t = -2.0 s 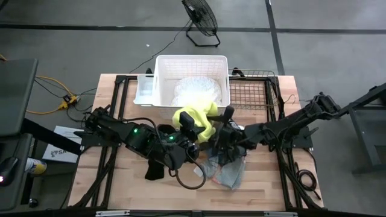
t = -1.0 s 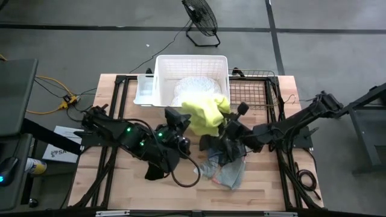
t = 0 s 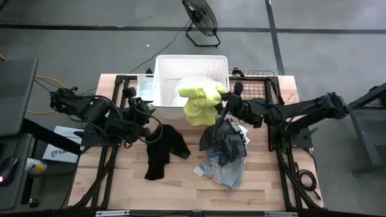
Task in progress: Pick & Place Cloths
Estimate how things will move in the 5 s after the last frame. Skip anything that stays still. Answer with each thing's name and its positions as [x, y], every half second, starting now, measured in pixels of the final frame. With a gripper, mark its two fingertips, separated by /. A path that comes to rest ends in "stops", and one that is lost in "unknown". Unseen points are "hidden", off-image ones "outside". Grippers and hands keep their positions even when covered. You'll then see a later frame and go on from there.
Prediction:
yellow cloth: [202, 102] [200, 95] [203, 83] [202, 79] [196, 85] [191, 88] [185, 91] [180, 94] stops
robot's left gripper: [153, 102]/[155, 109] [157, 115]/[159, 121] [160, 122]/[161, 128] [163, 123]/[164, 129] [163, 124]/[164, 130] [163, 124]/[164, 131] [163, 125]/[163, 131] [163, 127]/[163, 134] [159, 126]/[160, 132] [156, 130]/[158, 138] [156, 132]/[161, 139]
robot's right gripper: [207, 97]/[209, 93] [206, 86]/[208, 82] [210, 72]/[212, 69] [207, 71]/[208, 69] [198, 80]/[199, 78] [198, 83]/[201, 79] [198, 80]/[202, 75] [205, 83]/[206, 76] [215, 106]/[216, 98] [216, 125]/[218, 115] [220, 135]/[221, 125]

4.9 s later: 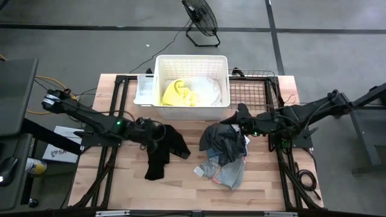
robot's left gripper: [156, 131]/[160, 139] [154, 132]/[158, 139] [153, 138]/[158, 144] [140, 135]/[143, 143] [150, 142]/[151, 150] [136, 137]/[138, 145] [134, 135]/[135, 143] [142, 133]/[144, 141] [139, 134]/[141, 142] [144, 135]/[145, 143] [143, 139]/[144, 143]
robot's right gripper: [219, 133]/[220, 123] [222, 139]/[223, 129] stops

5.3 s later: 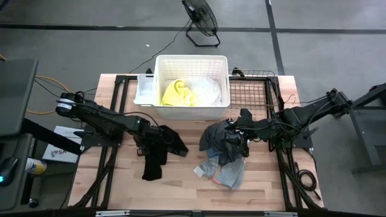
black socks: [162, 149] [160, 148] [167, 147] [174, 147] [178, 146] [179, 146] [180, 144] [187, 143] [190, 144] [195, 145] [201, 141]
robot's left gripper: [143, 143]/[143, 143] [141, 139]/[141, 139] [155, 135]/[155, 135] [166, 130]/[166, 130] [173, 126]/[173, 127] [175, 126]/[175, 126] [179, 126]/[179, 126] [193, 127]/[193, 127] [194, 132]/[194, 132] [193, 132]/[193, 132] [194, 128]/[192, 133]
robot's right gripper: [224, 140]/[225, 129] [224, 140]/[225, 129] [224, 139]/[225, 129] [223, 139]/[225, 129] [215, 139]/[216, 126] [199, 146]/[200, 132] [195, 149]/[195, 129] [187, 142]/[189, 121] [185, 144]/[186, 127] [192, 137]/[193, 135] [198, 130]/[198, 130]

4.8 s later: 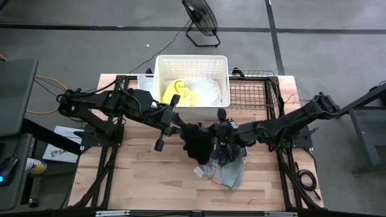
black socks: [198, 142] [206, 138] [221, 128] [239, 113] [258, 98] [255, 93] [253, 87] [250, 81] [249, 88] [249, 91] [248, 92]
robot's left gripper: [193, 131]/[193, 133] [195, 124]/[191, 138] [185, 116]/[184, 131] [184, 120]/[183, 134] [188, 122]/[187, 136] stops
robot's right gripper: [196, 131]/[196, 130] [203, 128]/[203, 127] [220, 118]/[220, 118] [244, 100]/[244, 100] [264, 80]/[264, 80] [277, 62]/[277, 62] [272, 53]/[272, 53] [256, 56]/[256, 56] [254, 68]/[254, 68] [258, 76]/[258, 75] [255, 77]/[258, 75]

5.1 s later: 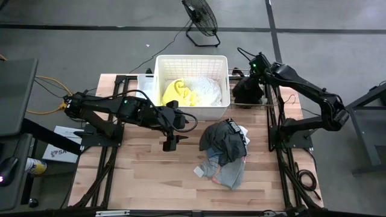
robot's left gripper: [188, 123]/[187, 137] [188, 123]/[187, 137] [177, 129]/[176, 143] [170, 132]/[170, 146] [167, 136]/[166, 149] [166, 139]/[166, 151] stops
robot's right gripper: [254, 77]/[259, 75] [244, 87]/[251, 83] [243, 116]/[249, 111] [238, 134]/[241, 125] [238, 138]/[238, 128] [238, 131]/[238, 122] [238, 130]/[238, 121] [237, 128]/[238, 123] [238, 128]/[238, 128] [233, 130]/[233, 130] [233, 126]/[233, 126]

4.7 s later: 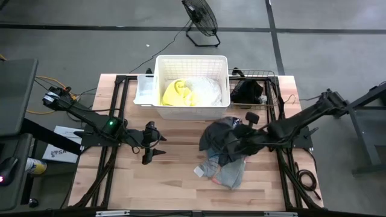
dark gray underwear: [223, 140] [226, 139] [230, 136] [232, 135] [232, 142] [233, 149] [233, 155] [231, 152] [225, 148] [212, 141] [203, 136]
robot's left gripper: [166, 141]/[166, 152] [166, 141]/[166, 152] [170, 138]/[170, 150] [176, 139]/[177, 151] [195, 136]/[196, 148] [219, 141]/[217, 154] [229, 141]/[228, 155] [231, 148]/[228, 161] [227, 154]/[227, 155] [208, 135]/[208, 136] [198, 127]/[198, 127]
robot's right gripper: [233, 130]/[233, 130] [236, 123]/[236, 123] [240, 116]/[240, 116] [243, 116]/[243, 116] [247, 133]/[247, 133] [248, 143]/[248, 143] [245, 145]/[245, 145] [239, 139]/[239, 138] [227, 132]/[227, 132] [223, 127]/[223, 127] [221, 135]/[221, 133]

